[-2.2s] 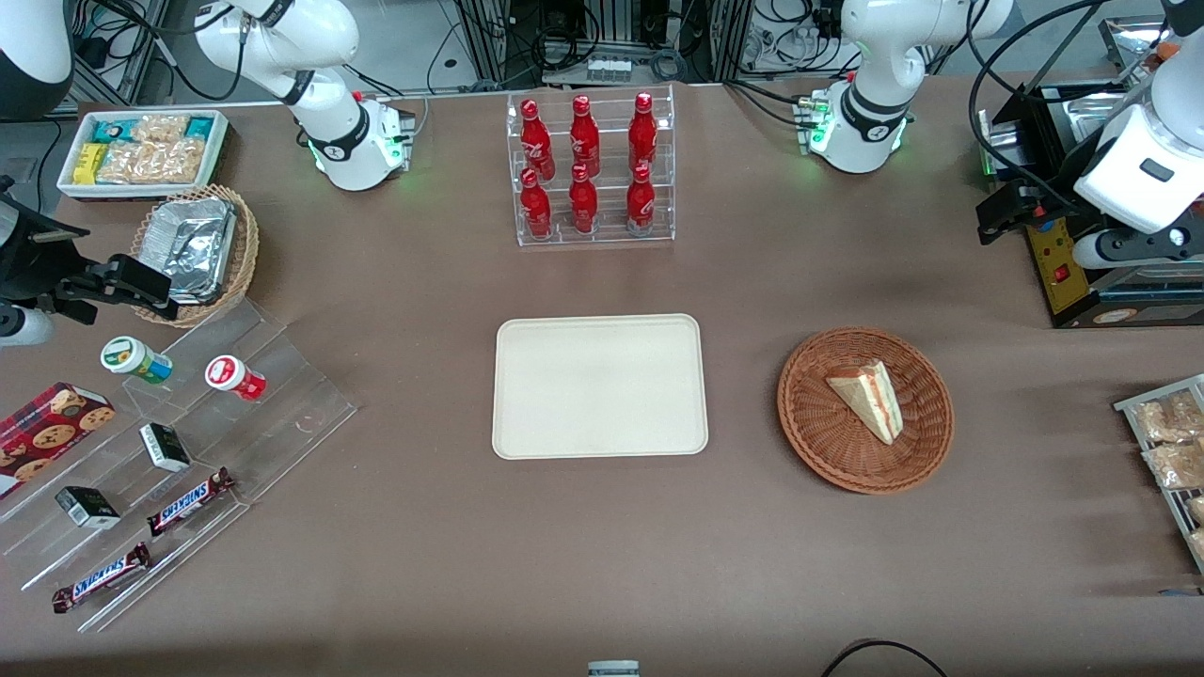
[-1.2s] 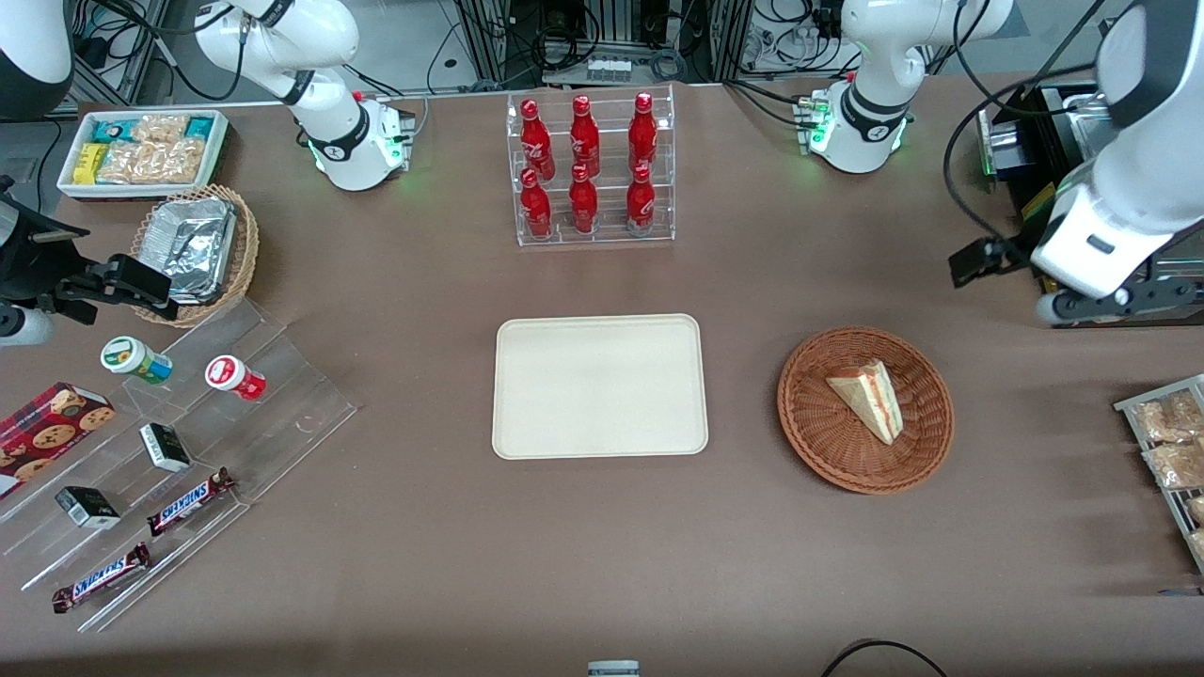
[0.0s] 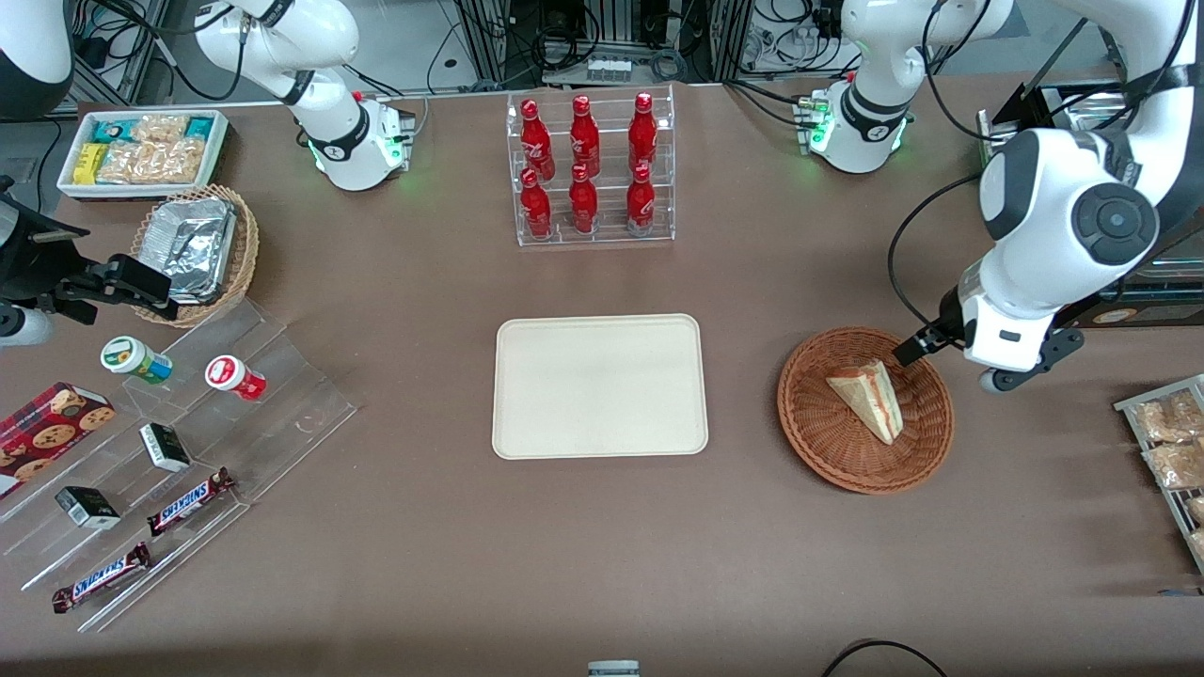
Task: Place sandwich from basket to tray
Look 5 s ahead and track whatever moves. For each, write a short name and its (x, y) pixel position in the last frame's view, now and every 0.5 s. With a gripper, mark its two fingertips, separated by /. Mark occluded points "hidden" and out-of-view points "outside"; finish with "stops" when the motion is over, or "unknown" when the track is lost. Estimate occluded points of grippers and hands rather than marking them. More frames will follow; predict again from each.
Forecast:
triangular sandwich: (867, 399) (867, 399) (867, 399) (867, 399) (867, 399) (870, 398) (881, 393) (825, 385) (760, 377) (682, 365) (660, 370)
gripper: (902, 358)/(950, 328) (884, 371)/(930, 343) (872, 379)/(912, 348) (853, 387)/(893, 357) (858, 382)/(877, 369) (868, 376)/(875, 371) (880, 363)/(887, 359) (831, 357)/(839, 354) (758, 336)/(766, 335) (686, 324)/(694, 324) (652, 336)/(659, 337)

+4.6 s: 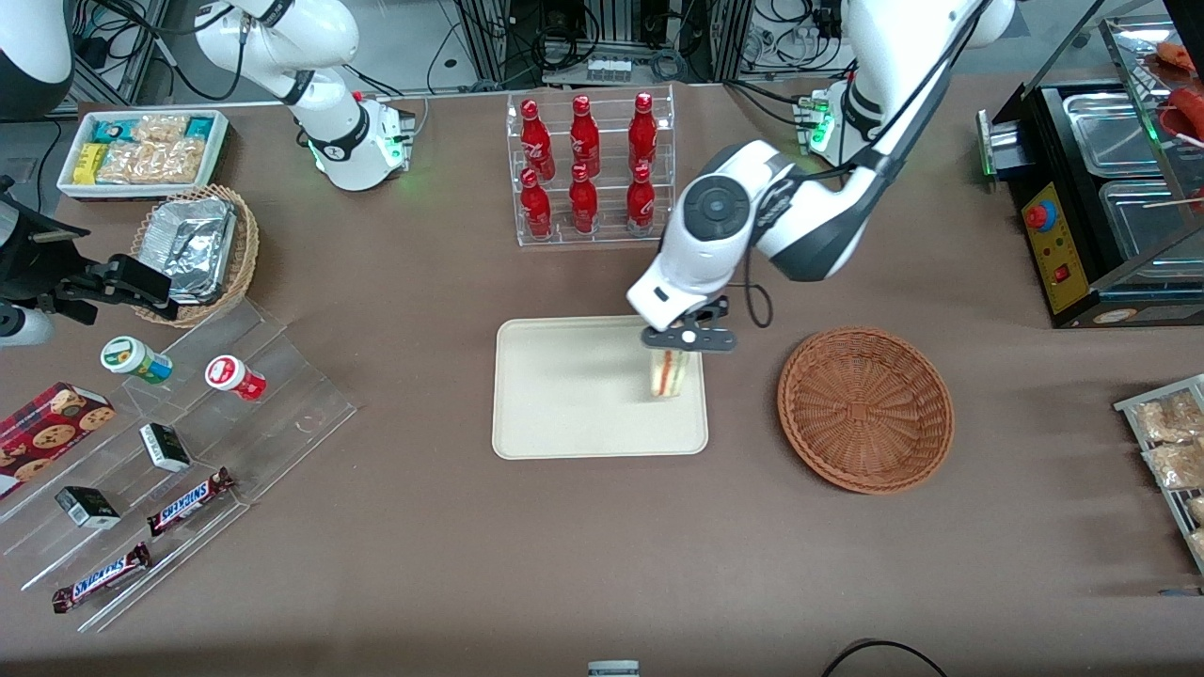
triangular sandwich: (666, 363) (658, 372) (651, 381) (643, 389) stops
gripper: (674, 323)/(681, 323) (651, 340)/(658, 340) (650, 354)/(657, 355) (647, 359)/(654, 360) (638, 365)/(656, 365) (618, 371)/(670, 368) (620, 383)/(674, 375) (659, 396)/(719, 380) (740, 402)/(802, 375) (798, 387)/(862, 355) (877, 353)/(946, 322)

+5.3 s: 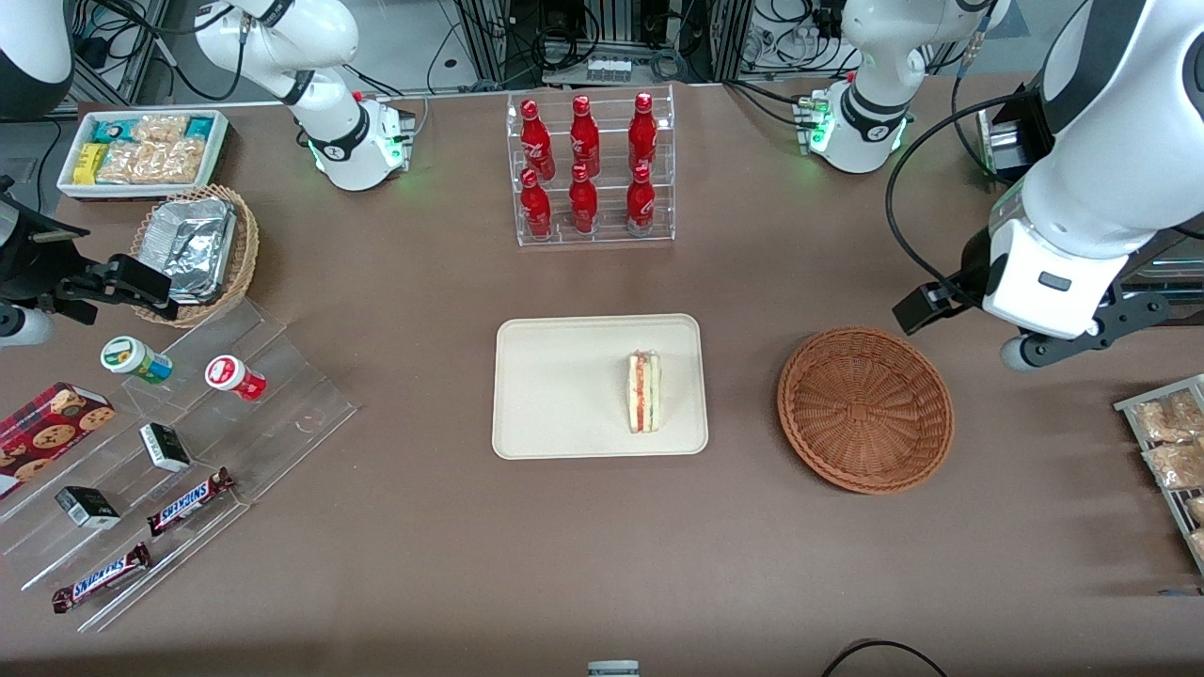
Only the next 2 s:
gripper: (909, 326)/(981, 298) (921, 297)/(991, 270) (941, 250)/(1019, 235) (931, 253)/(1006, 237) (933, 249)/(1010, 238)

